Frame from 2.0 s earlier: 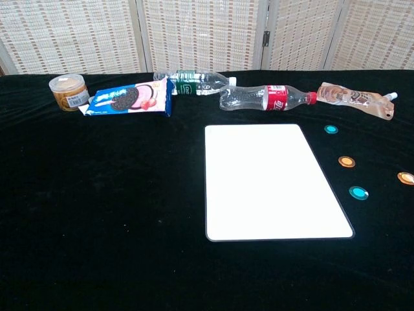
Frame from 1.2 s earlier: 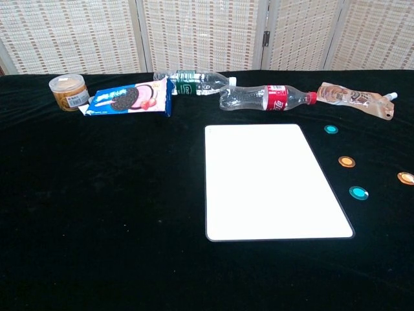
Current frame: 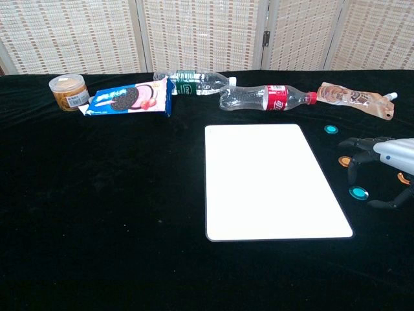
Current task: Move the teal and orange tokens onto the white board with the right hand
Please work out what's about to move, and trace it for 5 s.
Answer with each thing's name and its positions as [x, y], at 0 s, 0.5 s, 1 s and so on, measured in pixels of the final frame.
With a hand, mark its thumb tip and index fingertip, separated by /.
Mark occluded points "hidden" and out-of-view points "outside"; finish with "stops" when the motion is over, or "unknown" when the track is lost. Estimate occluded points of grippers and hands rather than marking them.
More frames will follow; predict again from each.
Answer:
teal round token: [359, 193] [358, 192] [360, 191] [305, 189] [267, 198] [257, 205] stops
right robot hand: [369, 203]/[351, 184] [362, 201]/[347, 185] [364, 202]/[353, 185] [309, 199]/[296, 183] [274, 205]/[247, 174] [296, 170]/[265, 131] [337, 127]/[322, 106] [338, 134]/[327, 121] [337, 135]/[326, 125] [336, 135]/[328, 126] [326, 133]/[319, 123]

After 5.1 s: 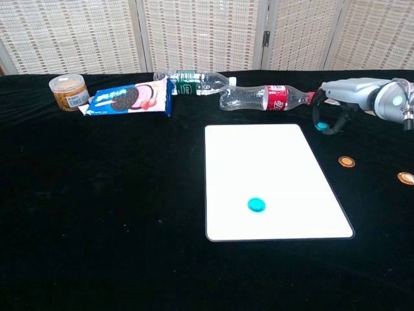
teal round token: [322, 126] [317, 161] [298, 198] [286, 199] [282, 200] stops
orange round token: [347, 161] [347, 161] hidden hidden hidden [347, 161] [347, 161] [347, 161] [347, 162] [340, 156] [292, 155]
right robot hand: [324, 132]/[316, 122] [323, 170]/[307, 157] [305, 207]/[287, 194] [293, 207]/[273, 193] [299, 191]/[275, 174] [327, 166]/[305, 147] [363, 163]/[345, 147] [356, 168]/[341, 155] [354, 168]/[341, 156] [345, 163]/[334, 151] [298, 162]/[286, 150]

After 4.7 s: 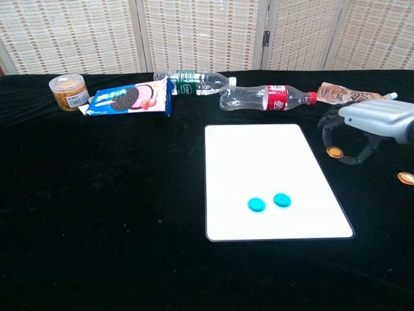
orange round token: [334, 152] [263, 157] [253, 162] [245, 166] stops
orange round token: [407, 178] [407, 178] [407, 178] [407, 178] [407, 178] [407, 178] [407, 178] [406, 178] [407, 169] [352, 147] [275, 154]
right robot hand: [340, 159]/[329, 147] [270, 163]/[257, 152] [272, 155]/[251, 133] [294, 139]/[270, 114] [408, 159]/[385, 135] [413, 185]/[404, 167] [413, 187]/[398, 170] [411, 187]/[398, 172] [412, 177]/[398, 162] [356, 155]/[342, 143] [280, 162]/[267, 152]

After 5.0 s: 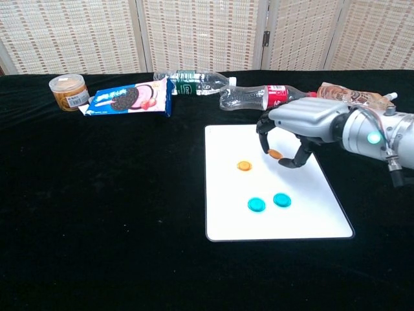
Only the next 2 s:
orange round token: [275, 154] [269, 159] [269, 161] [268, 163] [268, 165]
robot's right hand: [272, 141] [264, 146] [261, 147] [306, 95] unknown

